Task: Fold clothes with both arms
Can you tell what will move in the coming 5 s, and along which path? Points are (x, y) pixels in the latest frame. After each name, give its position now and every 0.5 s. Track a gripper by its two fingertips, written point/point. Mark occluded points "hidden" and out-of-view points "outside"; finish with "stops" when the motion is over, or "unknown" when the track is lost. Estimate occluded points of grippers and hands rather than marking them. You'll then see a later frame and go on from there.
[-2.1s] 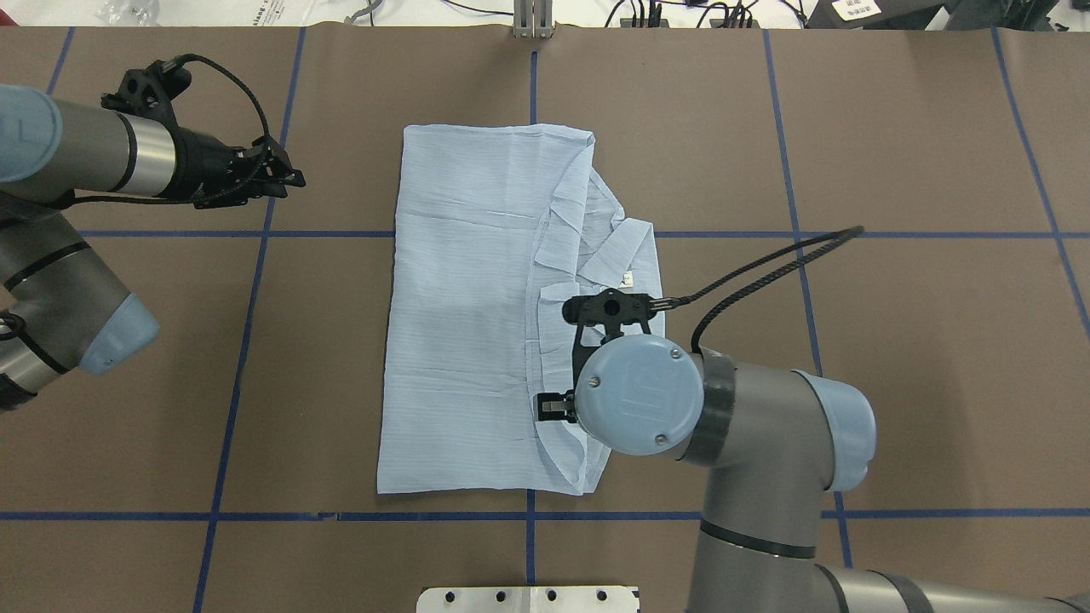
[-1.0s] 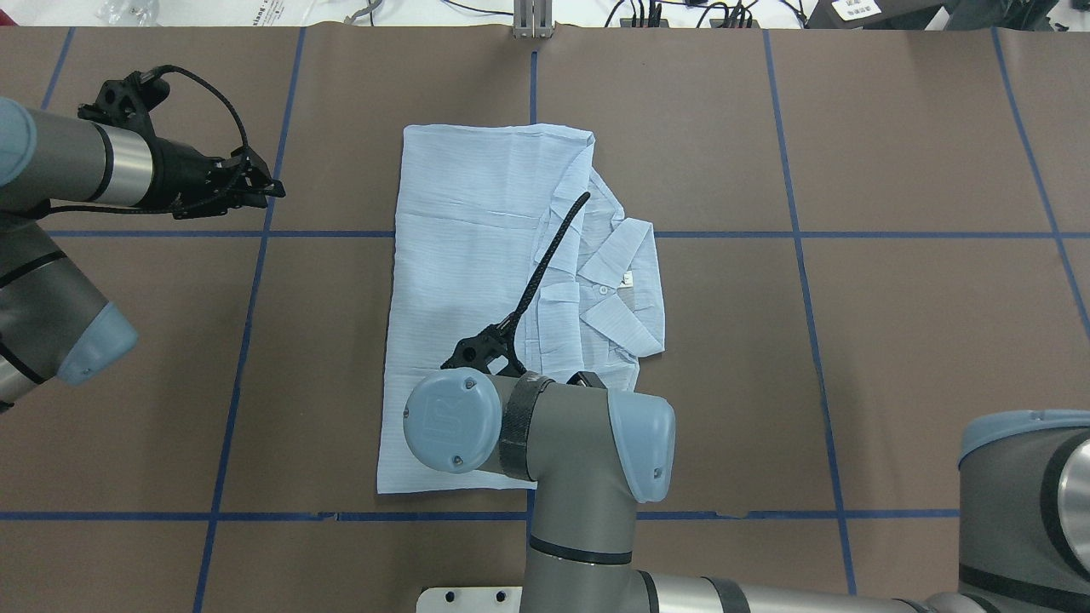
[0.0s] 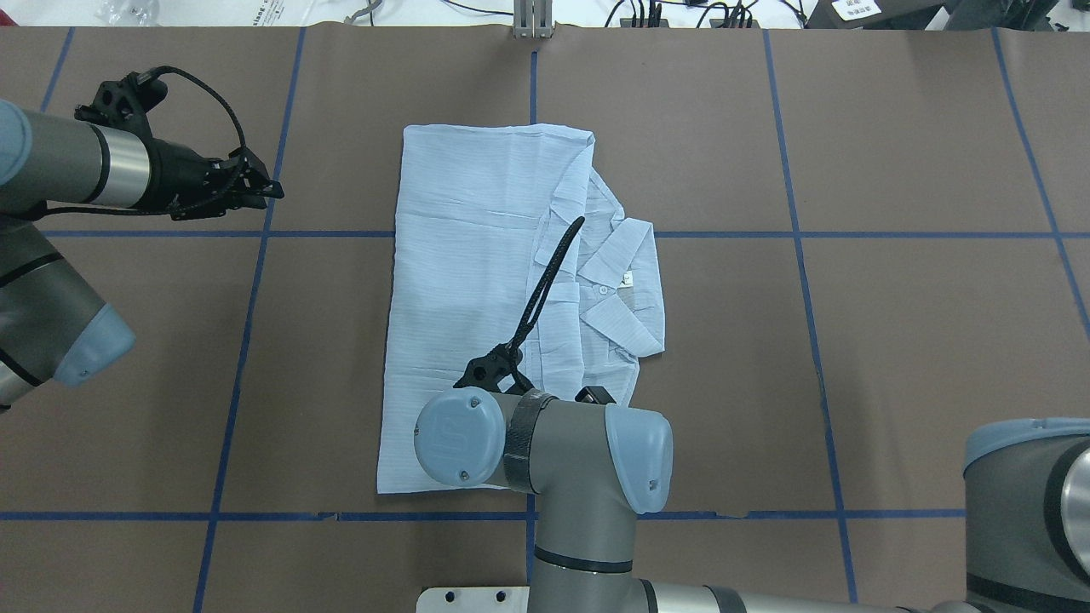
robot's right gripper: (552, 457)/(601, 414) (591, 446)/(640, 404) (636, 450)/(688, 410) (634, 426)/(688, 388) (593, 386)/(657, 369) (568, 411)/(625, 445) (566, 434)/(607, 488) (565, 433)/(602, 490) (562, 422)/(596, 480) (564, 434)/(598, 489) (566, 442)/(594, 486)

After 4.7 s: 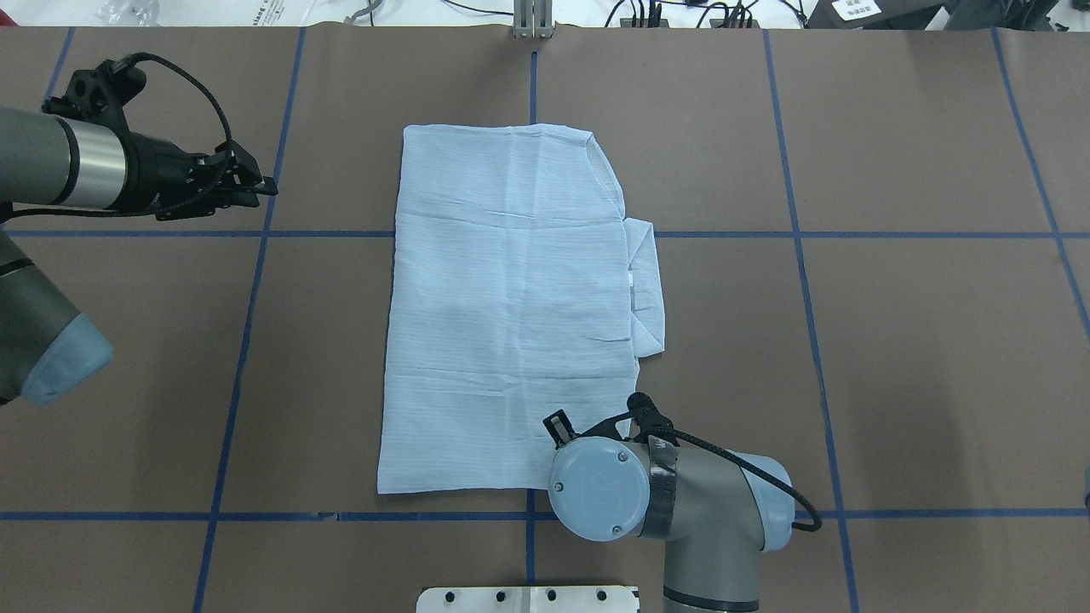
light blue shirt: (511, 312) (511, 312) (511, 312) (512, 313) (516, 320) (517, 323) (518, 324) (518, 324) (518, 324) (518, 325) (522, 335)
robot's left gripper: (258, 198)/(275, 188) (253, 201)/(270, 190) (248, 204)/(265, 193) (248, 205)/(265, 194) (299, 260)/(314, 243) (356, 399)/(370, 380) (381, 476)/(397, 456) (384, 503)/(402, 481) (385, 509)/(403, 489) (398, 498)/(399, 498) (408, 490)/(408, 490)
robot's right gripper: (566, 438)/(596, 487) (566, 441)/(593, 484) (569, 449)/(583, 472) (576, 457)/(577, 459) (583, 468)/(584, 470) stops

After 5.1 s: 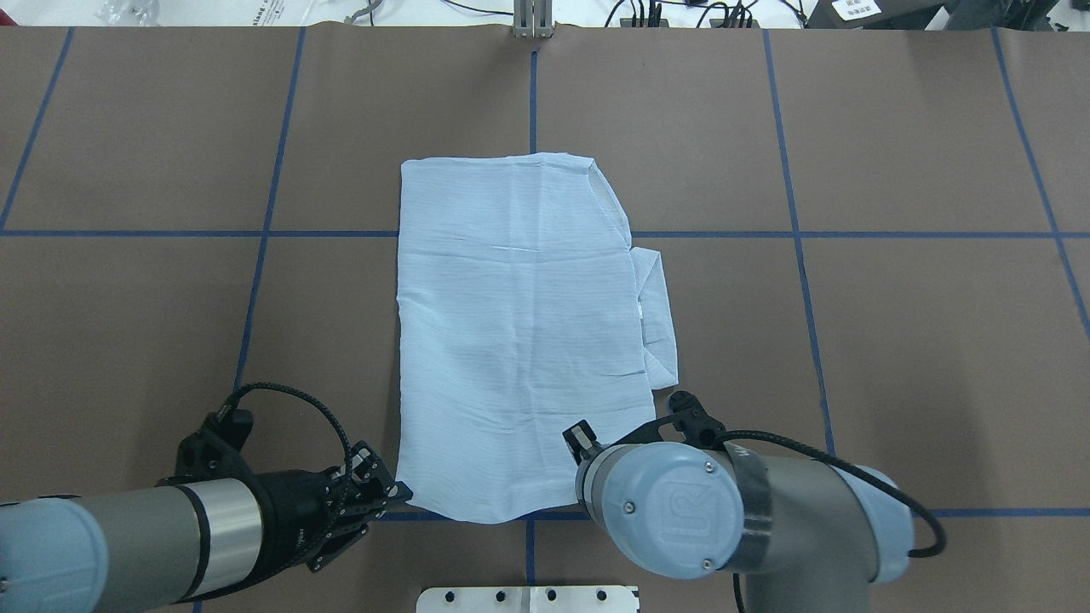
light blue shirt: (523, 337) (527, 332) (526, 295) (521, 278) (520, 264) stops
robot's left gripper: (407, 490)/(407, 490) (396, 418)/(396, 418) (399, 266)/(399, 266) (395, 189)/(395, 189) (397, 152)/(397, 151) (351, 112)/(369, 88) (311, 126)/(342, 101) (177, 156)/(228, 146) outside/(17, 171) outside outside
robot's right gripper: (593, 474)/(593, 476) (619, 398)/(620, 400) (584, 248)/(585, 250) (567, 177)/(568, 178) (567, 163)/(569, 166) (585, 75)/(613, 104) (655, 55)/(706, 90) (784, 81)/(845, 100) (949, 100)/(1014, 102) outside outside

